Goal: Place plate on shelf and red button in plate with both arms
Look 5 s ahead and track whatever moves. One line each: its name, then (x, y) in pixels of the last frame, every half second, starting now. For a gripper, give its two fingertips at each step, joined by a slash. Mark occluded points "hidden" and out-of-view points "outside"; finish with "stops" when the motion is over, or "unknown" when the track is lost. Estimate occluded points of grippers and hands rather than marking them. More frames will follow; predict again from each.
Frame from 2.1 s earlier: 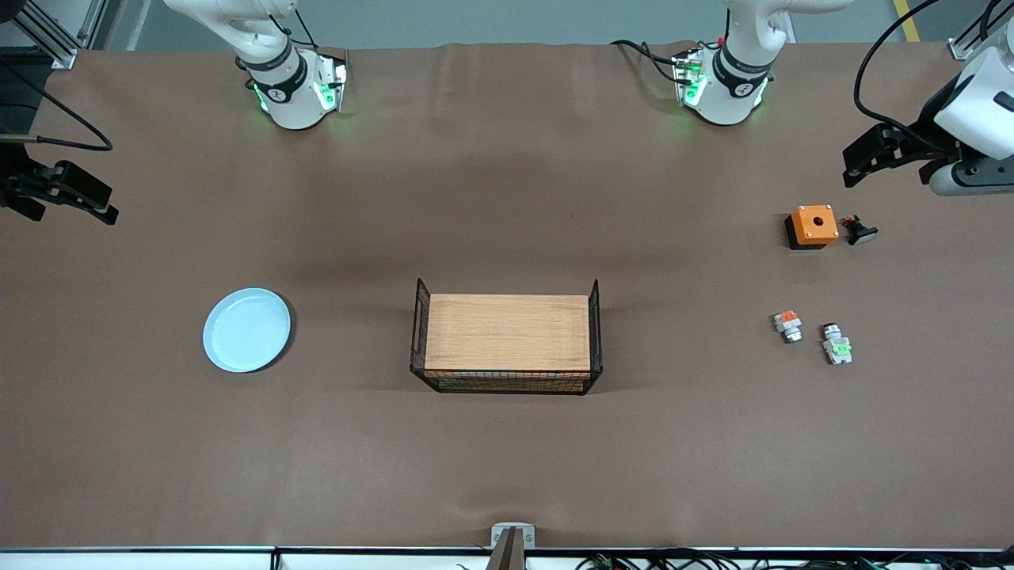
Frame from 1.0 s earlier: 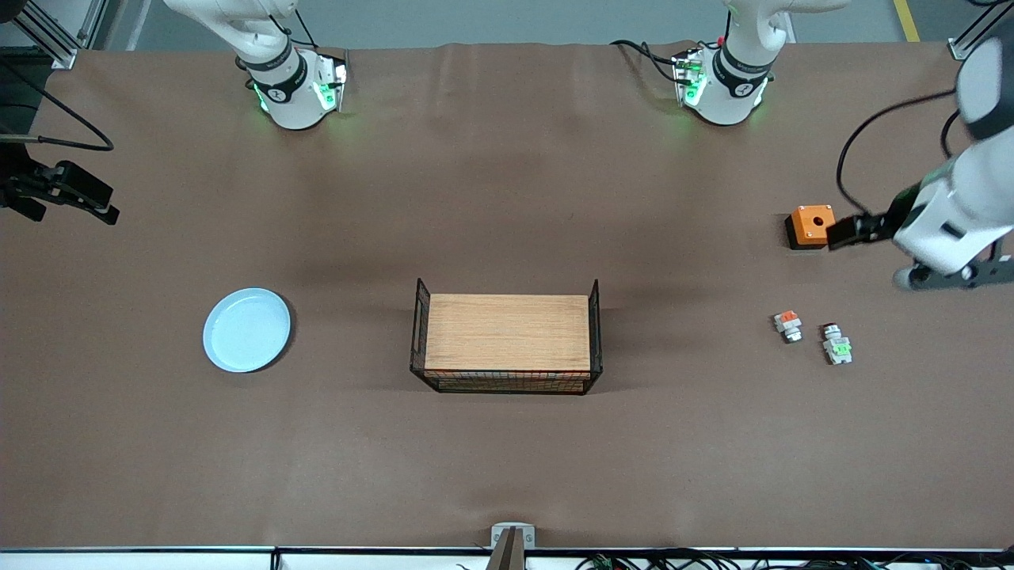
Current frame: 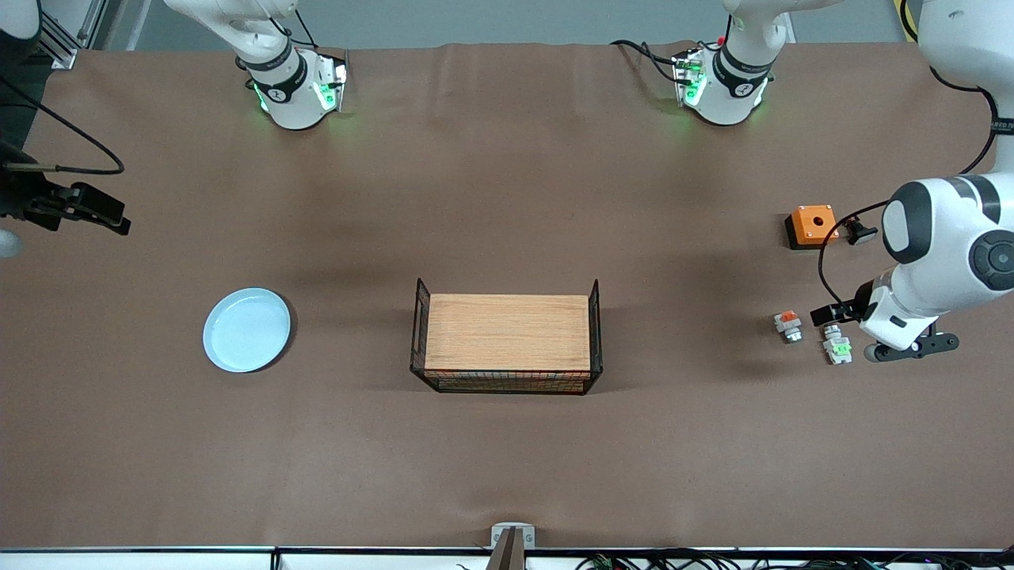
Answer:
light blue plate: (247, 329) (247, 329) (247, 329) (247, 329) (247, 329) (247, 329) (250, 329) (252, 329) (255, 316) (259, 269) (263, 222)
push button with green and white body: (837, 344) (837, 344) (837, 344) (839, 346) (846, 349) (854, 338) (857, 333) (859, 328) (856, 323) (840, 319) (824, 315)
robot's left gripper: (817, 322)/(863, 313) (814, 337)/(856, 331) (822, 342)/(861, 337) (823, 342)/(842, 340) (831, 347)/(850, 344) (835, 333)/(856, 333) (835, 326)/(858, 326) (843, 320)/(867, 320) (835, 315)/(859, 315) (818, 310)/(842, 309) (803, 304)/(826, 303)
robot's right gripper: (61, 225)/(125, 229) (88, 257)/(145, 263) (124, 289)/(174, 294) (151, 305)/(195, 310) (168, 311)/(208, 316) (186, 313)/(220, 319) (202, 316)/(222, 319) (213, 320)/(217, 320) (216, 323)/(218, 323) (212, 303)/(213, 303) (202, 223)/(203, 223)

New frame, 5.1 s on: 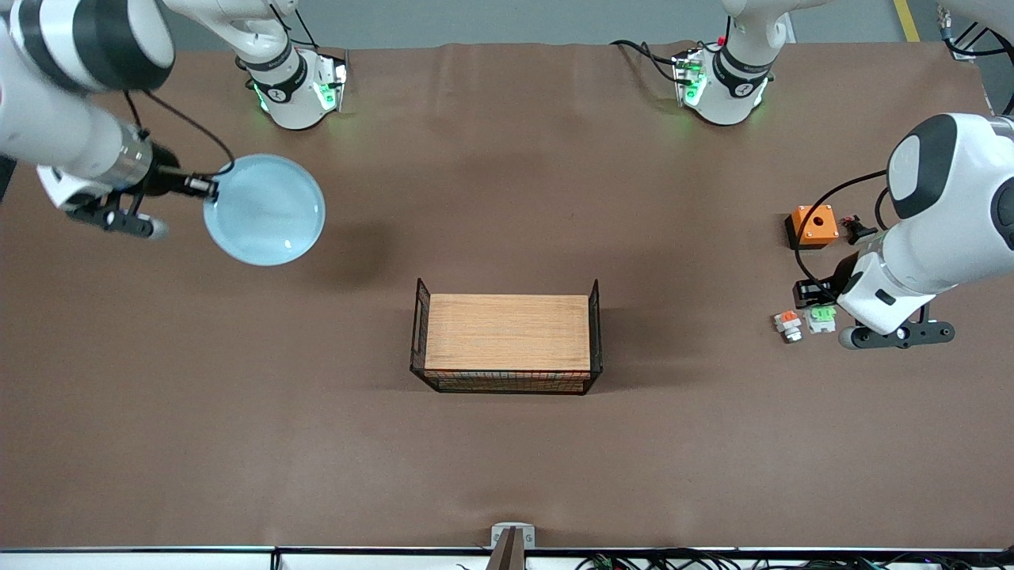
light blue plate: (265, 209) (344, 211) (424, 212) (503, 214) (504, 257) (503, 293) (499, 312) (497, 321) stops
push button with green and white body: (819, 314) (815, 312) (811, 311) (807, 310) (804, 311) (802, 312) (803, 312) (803, 312) (801, 313) (797, 315) (793, 318)
robot's left gripper: (799, 304)/(822, 302) (792, 303)/(816, 301) (787, 302)/(811, 300) (785, 302)/(809, 300) (781, 303)/(804, 301) (781, 303)/(804, 301) (782, 303)/(805, 302) (782, 304)/(806, 302) (783, 305)/(806, 303) (778, 305)/(802, 304) (773, 309)/(797, 308)
robot's right gripper: (213, 195)/(214, 196) (305, 118)/(307, 119) (420, 116)/(420, 117) (492, 162)/(492, 163) (503, 206)/(503, 208) (492, 249)/(492, 252) (493, 269)/(493, 272) (496, 264)/(497, 286) (482, 222)/(486, 271) (382, 172)/(410, 221) (246, 164)/(295, 201)

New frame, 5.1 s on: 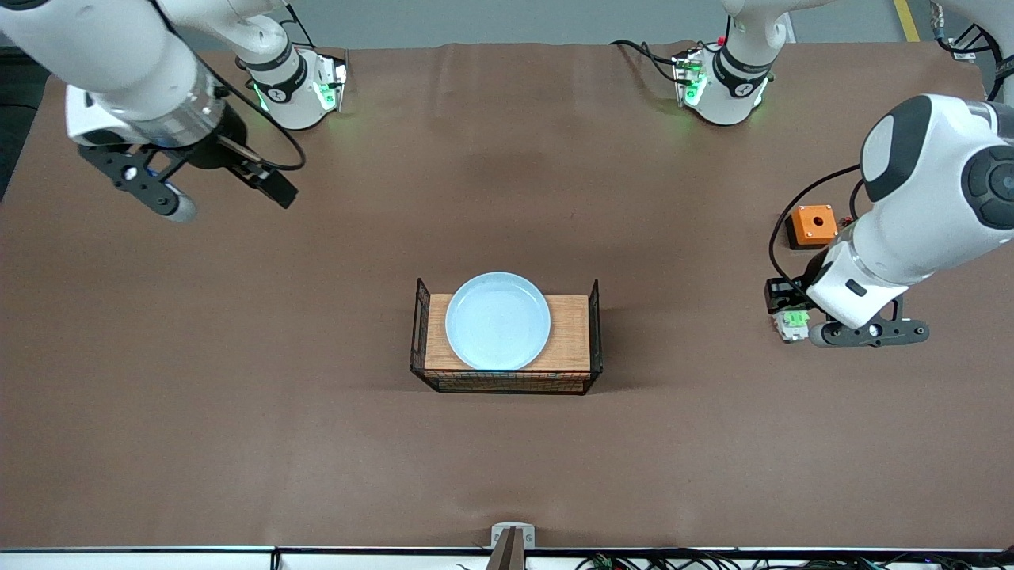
push button with green and white body: (792, 318) (747, 302) (668, 273) (585, 258) (543, 281) hidden hidden (517, 309) stops
robot's left gripper: (770, 309)/(794, 308) (724, 295)/(749, 292) (645, 266)/(669, 261) (570, 253)/(592, 247) (525, 271)/(546, 264) (500, 298)/(520, 291) (499, 310)/(522, 300) (507, 313)/(553, 293) (601, 291)/(655, 267) (710, 281)/(771, 261) (777, 270)/(842, 252)
robot's right gripper: (235, 165)/(285, 200) (161, 183)/(218, 206) (103, 199)/(163, 209) (64, 205)/(126, 214) (52, 209)/(115, 218) stops

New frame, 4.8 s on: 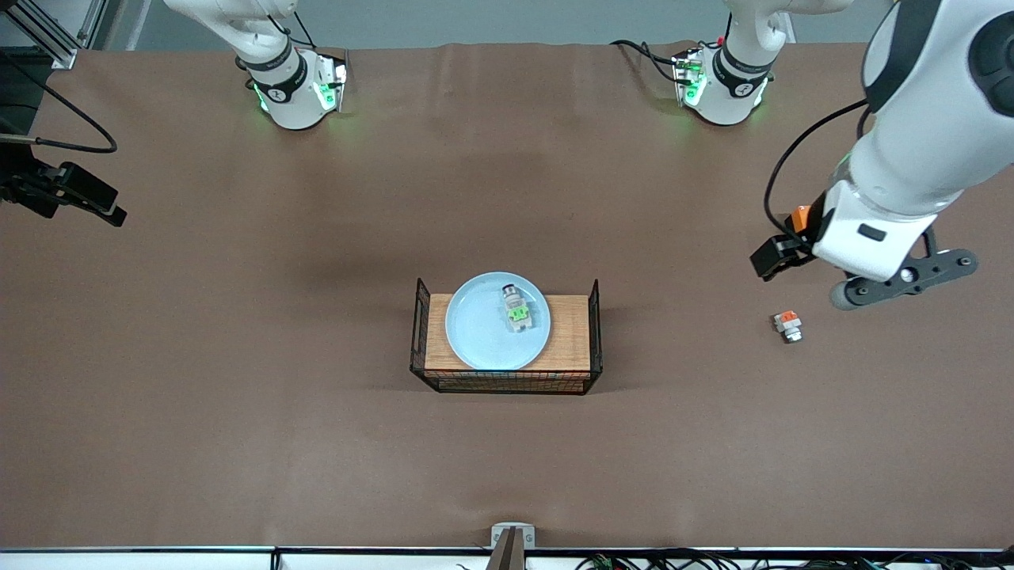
robot's left gripper: (764, 275)/(828, 256) (779, 263)/(844, 244) (810, 259)/(878, 244) (812, 266)/(881, 254) (841, 245)/(911, 238) (852, 217)/(921, 211) (847, 198)/(916, 193) (849, 191)/(918, 186) stops

